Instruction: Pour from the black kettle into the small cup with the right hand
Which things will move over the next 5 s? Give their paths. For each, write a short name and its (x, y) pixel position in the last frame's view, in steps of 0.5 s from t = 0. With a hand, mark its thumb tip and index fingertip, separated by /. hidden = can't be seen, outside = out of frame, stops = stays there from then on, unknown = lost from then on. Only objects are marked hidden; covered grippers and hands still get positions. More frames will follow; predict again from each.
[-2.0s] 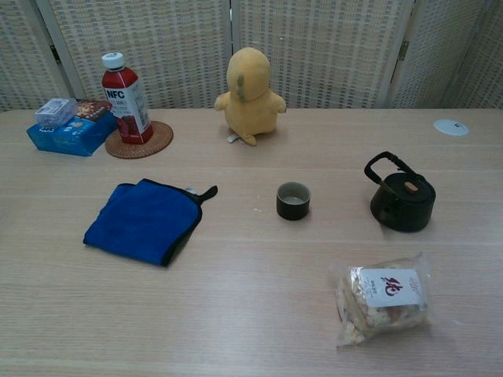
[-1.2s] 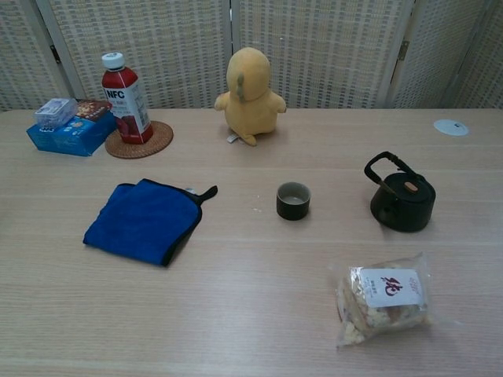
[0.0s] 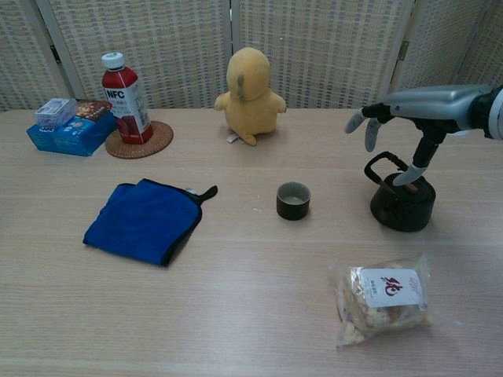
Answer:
black kettle: (402, 196) (402, 196) (407, 199) (411, 199) (415, 201) (430, 209) (430, 210) (429, 209) (409, 199) (391, 186) (391, 185)
right robot hand: (395, 183)/(347, 131) (381, 190)/(339, 143) (385, 197)/(344, 153) (397, 193)/(352, 146) (449, 206)/(393, 150) (469, 215)/(411, 153) (496, 200)/(448, 133) (489, 209)/(432, 143) (451, 213)/(390, 151) (419, 201)/(366, 139) (429, 198)/(380, 137)

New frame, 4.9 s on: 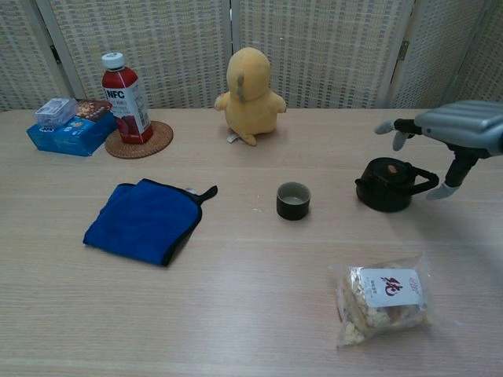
black kettle: (391, 185) (391, 185) (391, 185) (391, 185) (391, 185) (391, 185) (392, 185) (395, 187) (399, 190) (398, 192) (401, 196)
right robot hand: (428, 197)/(376, 131) (433, 201)/(391, 151) (430, 206)/(396, 168) (414, 204)/(404, 174) (407, 204)/(409, 177) (407, 212)/(408, 184) (410, 222)/(410, 193) (418, 235)/(417, 208) (426, 240)/(430, 215) (407, 223)/(429, 200) (388, 207)/(420, 186)

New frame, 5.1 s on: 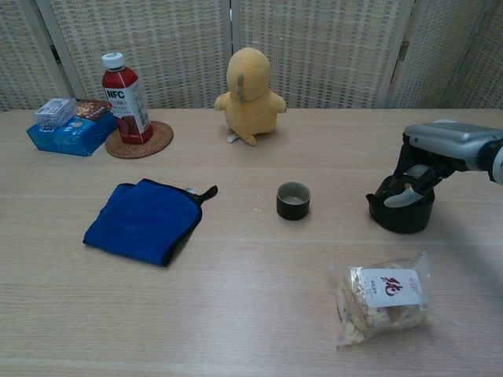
black kettle: (402, 197) (400, 194) (399, 188) (388, 177) (358, 168) (335, 162) (328, 155) (323, 153) (323, 150) (326, 147) (330, 142)
right robot hand: (385, 203)/(418, 183) (378, 191)/(415, 167) (374, 167)/(410, 157) (365, 147)/(399, 145) (329, 143)/(360, 139) (300, 147)/(328, 139) (290, 146)/(316, 136) (284, 152)/(307, 139) (283, 153)/(305, 140) (286, 151)/(308, 138) (291, 148)/(311, 136)

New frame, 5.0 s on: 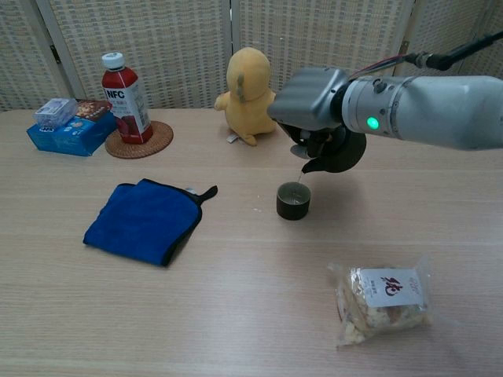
black kettle: (330, 142) (329, 144) (327, 145) (329, 152) (362, 144) (406, 159) (405, 179) (403, 186) (404, 192) stops
right robot hand: (291, 148)/(311, 136) (289, 152)/(310, 139) (287, 148)/(310, 136) (289, 145)/(316, 134) (329, 122)/(361, 115) (380, 136)/(412, 130) (384, 159)/(415, 151) (384, 173)/(417, 157) (386, 181)/(419, 163) (390, 189)/(412, 167) (395, 191)/(395, 159)

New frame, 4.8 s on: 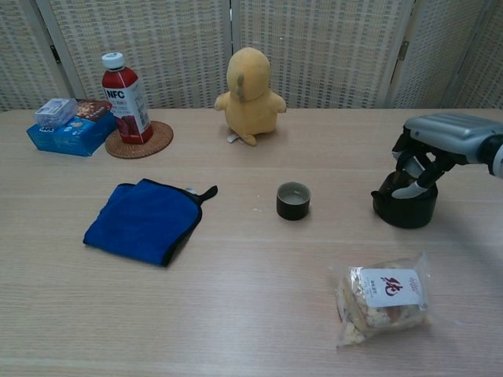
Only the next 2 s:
right robot hand: (392, 195)/(399, 169) (400, 184)/(389, 145) (440, 169)/(414, 114) (492, 156)/(461, 88) outside

